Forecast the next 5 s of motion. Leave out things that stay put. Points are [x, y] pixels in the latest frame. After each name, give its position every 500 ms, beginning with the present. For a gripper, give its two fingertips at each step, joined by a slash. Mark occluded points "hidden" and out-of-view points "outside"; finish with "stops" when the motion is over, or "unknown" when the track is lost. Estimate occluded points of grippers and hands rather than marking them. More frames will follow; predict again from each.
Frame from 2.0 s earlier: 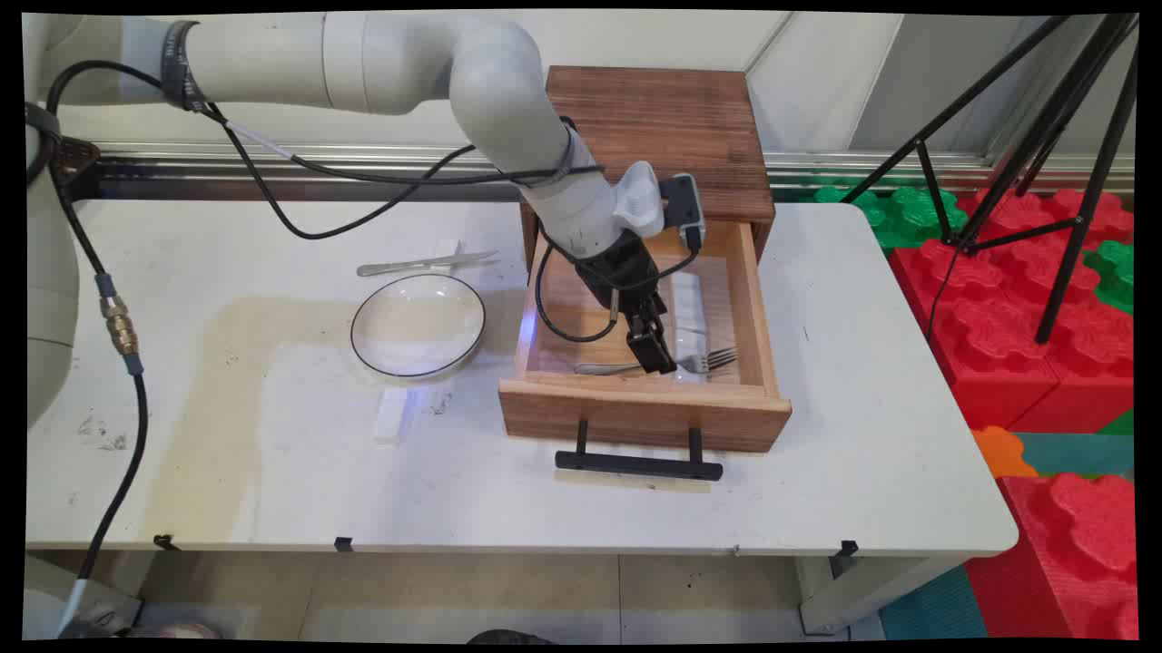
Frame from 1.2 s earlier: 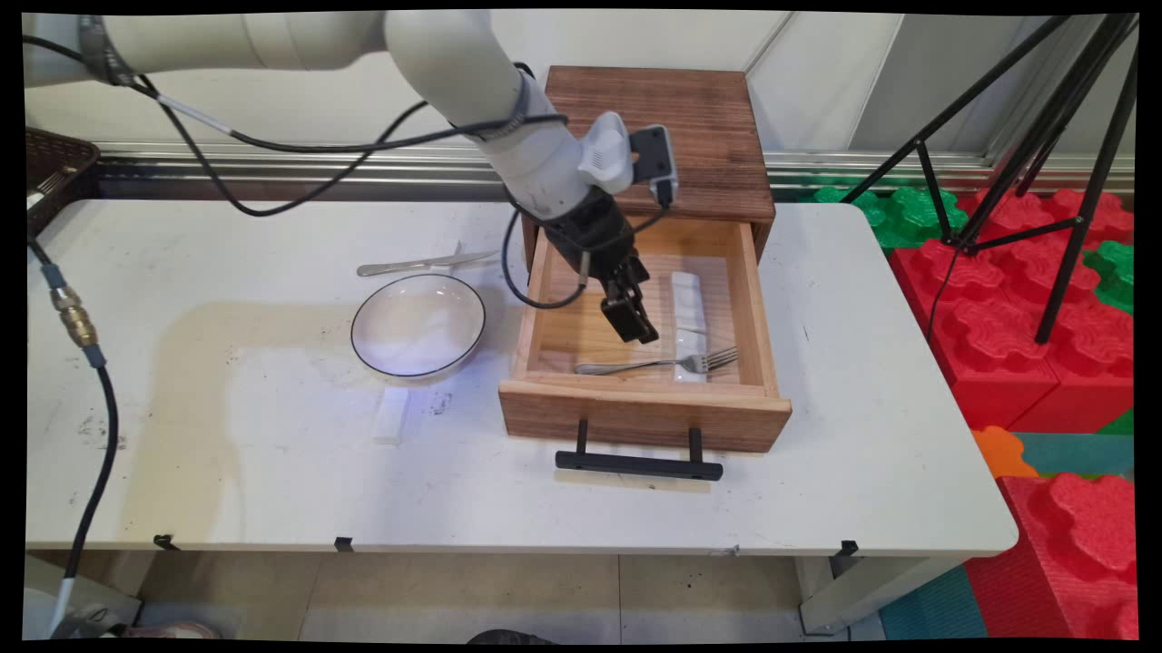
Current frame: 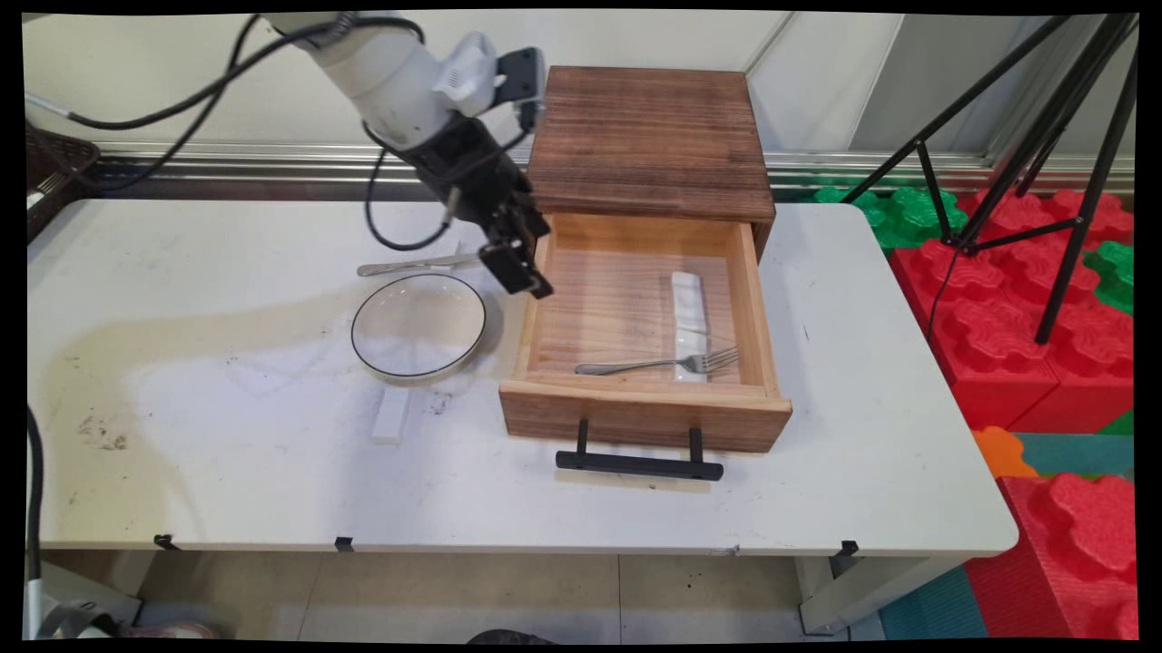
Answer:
black two-finger gripper: [539, 296]/[550, 288] [479, 286]/[492, 279] [445, 279]/[457, 272] [422, 281]/[433, 274] [407, 278]/[416, 268] [401, 275]/[409, 266] [395, 273]/[402, 264] [388, 272]/[395, 263] [390, 275]/[397, 265] [394, 279]/[401, 268] [400, 277]/[407, 266]

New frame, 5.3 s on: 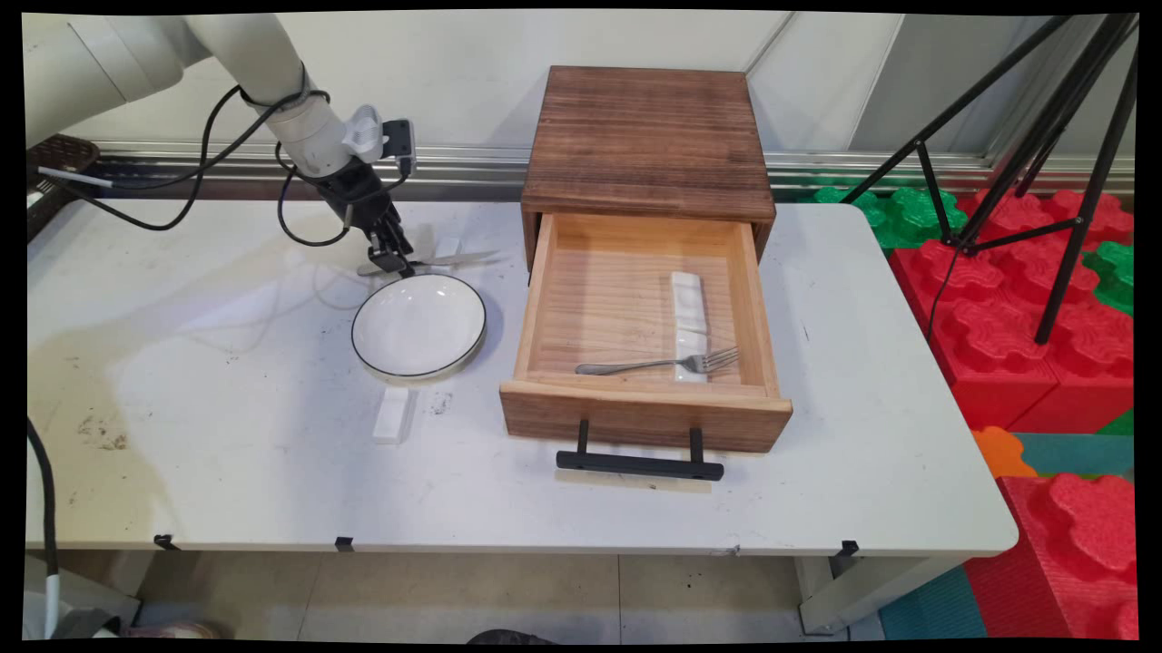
silver table knife: [427, 263] [427, 257] [427, 256] [428, 249] [430, 238] [435, 222] [455, 207] [481, 193] [524, 188] [573, 193] [619, 211]
black two-finger gripper: [405, 276]/[410, 265] [407, 268]/[412, 261] [407, 267]/[412, 259] [407, 260]/[414, 253] [408, 250]/[415, 243] [411, 235]/[418, 228] [428, 223]/[436, 215] [451, 211]/[460, 204] [491, 209]/[500, 201] [539, 214]/[548, 207] [584, 232]/[593, 225]

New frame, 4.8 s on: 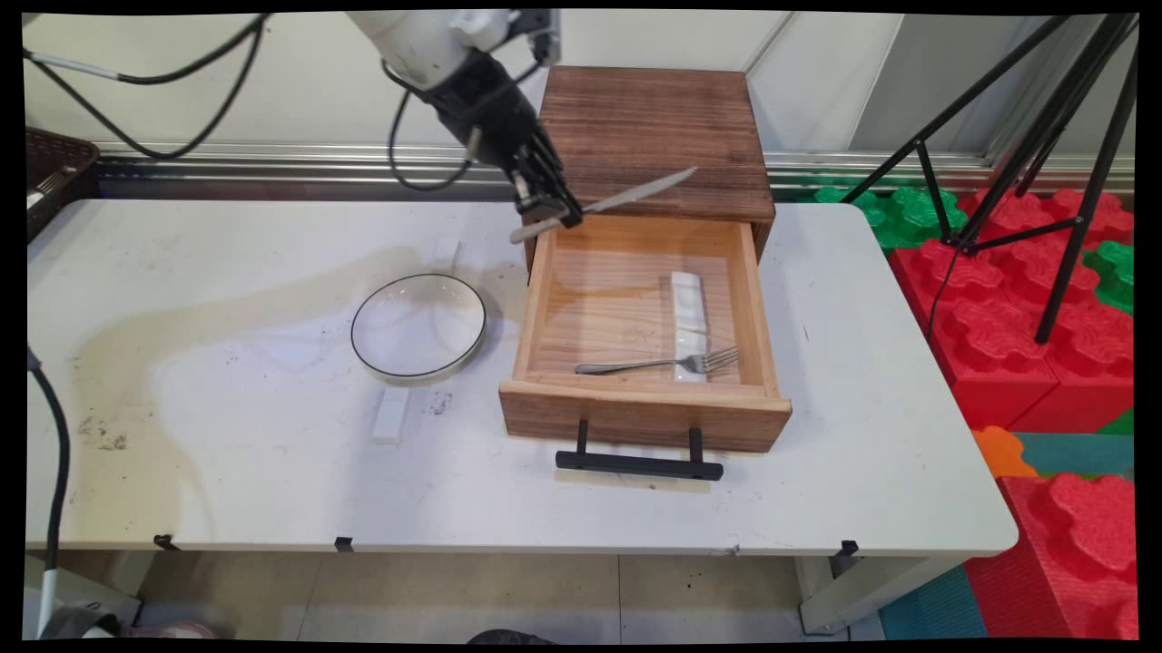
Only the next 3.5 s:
silver table knife: [605, 203] [640, 224] [656, 239] [666, 253] [663, 265] [663, 273] [664, 279] [665, 285]
black two-finger gripper: [570, 225]/[579, 218] [606, 244]/[615, 236] [624, 257]/[633, 249] [635, 268]/[644, 261] [634, 278]/[642, 271] [635, 286]/[642, 279] [636, 293]/[643, 286] [637, 299]/[645, 292]

